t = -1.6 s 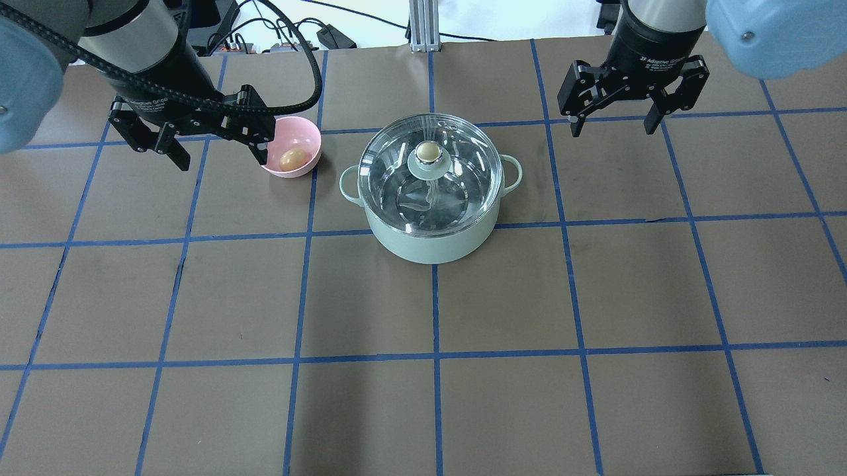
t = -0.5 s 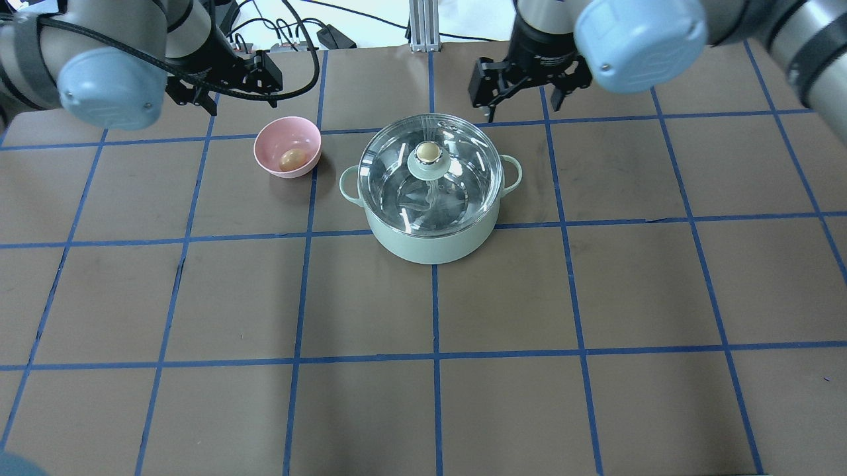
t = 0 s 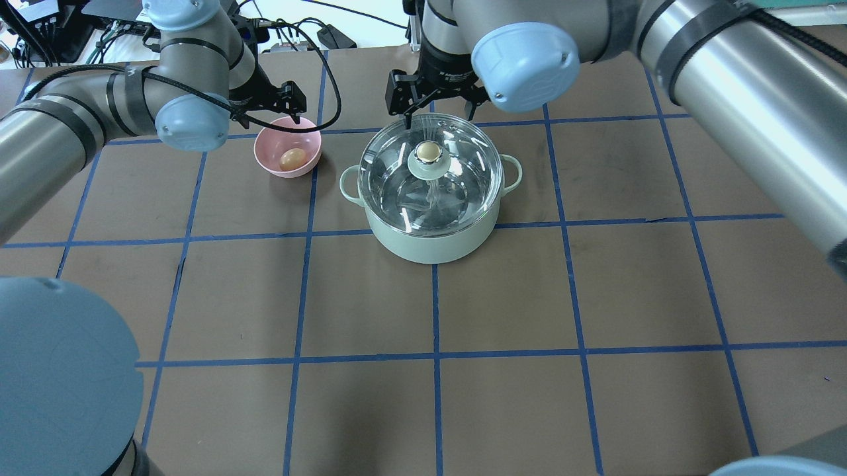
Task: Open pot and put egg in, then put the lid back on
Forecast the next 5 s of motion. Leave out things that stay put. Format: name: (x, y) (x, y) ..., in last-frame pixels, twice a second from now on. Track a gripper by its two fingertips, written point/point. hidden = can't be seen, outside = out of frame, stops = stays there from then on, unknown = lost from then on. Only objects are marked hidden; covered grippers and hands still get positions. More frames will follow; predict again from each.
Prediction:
glass pot lid: (430, 173) (430, 173) (430, 173) (430, 173) (430, 173) (429, 173) (436, 165) (511, 136) (627, 122) (691, 125) (698, 128)
robot's left gripper: (250, 125)/(297, 120) (262, 133)/(305, 130) (261, 139)/(303, 136) (262, 141)/(304, 137) (264, 142)/(306, 138) (267, 148)/(308, 144) (269, 150)/(308, 147) (277, 154)/(305, 152) (278, 153)/(304, 152) (276, 158)/(306, 157) (278, 161)/(305, 160)
robot's right gripper: (413, 126)/(470, 118) (402, 168)/(455, 158) (412, 171)/(464, 159) (409, 170)/(458, 159) (408, 170)/(453, 160) (416, 169)/(447, 162) (419, 156)/(448, 150) (499, 119)/(532, 115) (619, 101)/(657, 96) (689, 104)/(728, 98) (704, 108)/(743, 102)

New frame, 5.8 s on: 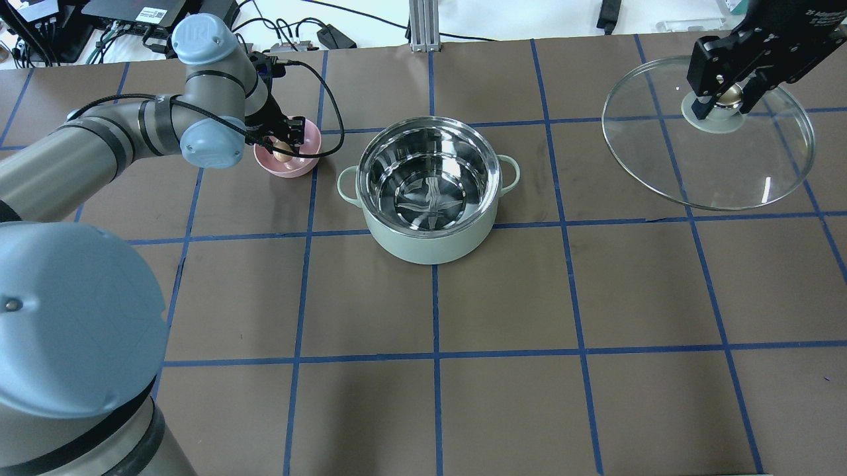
glass pot lid: (708, 132) (708, 132) (708, 132) (708, 132) (708, 133) (708, 135) (708, 135) (660, 134) (577, 143) (491, 157) (441, 167)
brown egg: (282, 149) (309, 137) (351, 127) (400, 162) (433, 190) (433, 200) stops
robot's left gripper: (276, 150)/(297, 150) (268, 128)/(292, 125) (345, 131)/(371, 127) (412, 163)/(438, 162) (423, 190)/(447, 190) (414, 184)/(454, 184) (371, 168)/(428, 165) (243, 179)/(315, 173) (182, 188)/(260, 183) (159, 178)/(237, 170) (166, 164)/(241, 155)
robot's right gripper: (704, 111)/(743, 105) (703, 111)/(743, 105) (703, 111)/(742, 105) (703, 111)/(742, 105) (703, 112)/(742, 107) (704, 113)/(743, 108) (704, 112)/(743, 107) (672, 113)/(710, 107) (542, 126)/(575, 117) (458, 150)/(487, 139) (429, 161)/(456, 150)

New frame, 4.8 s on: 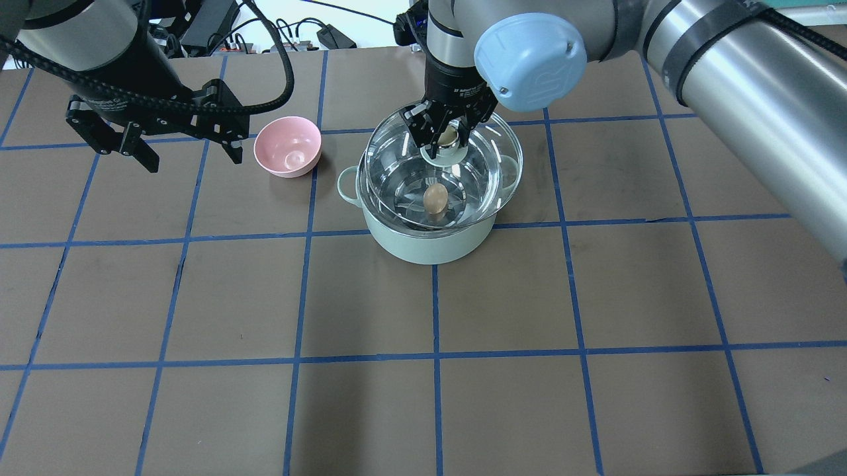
glass pot lid: (443, 165) (438, 169) (433, 173) stops
brown egg: (435, 200) (435, 200) (435, 200) (436, 200) (437, 200) (439, 200) (451, 203) (464, 207) stops
robot's right gripper: (436, 156)/(463, 145) (421, 167)/(447, 157) (419, 173)/(445, 163) (420, 174)/(446, 163) (420, 174)/(446, 164) (424, 177)/(450, 166) (422, 170)/(447, 159) (418, 163)/(443, 152) (420, 169)/(445, 158) (422, 170)/(447, 159) (410, 167)/(455, 147)

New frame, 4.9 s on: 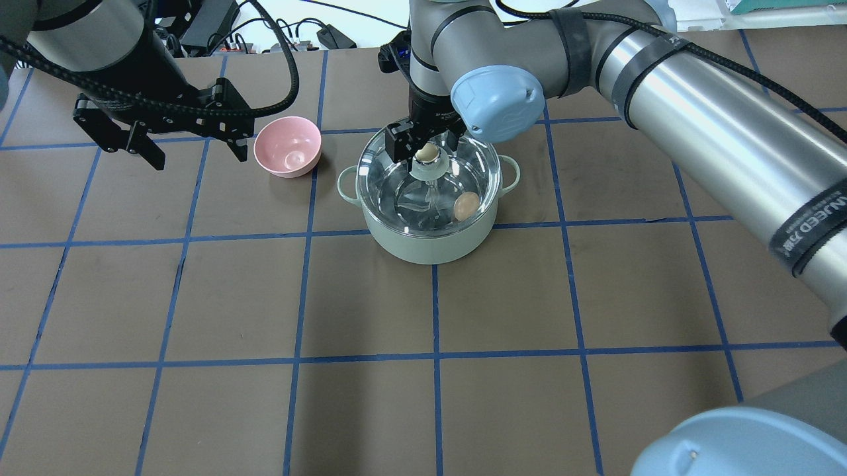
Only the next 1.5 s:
robot's right gripper: (413, 169)/(453, 151) (427, 150)/(480, 129) (557, 99)/(622, 90) (655, 90)/(729, 85)

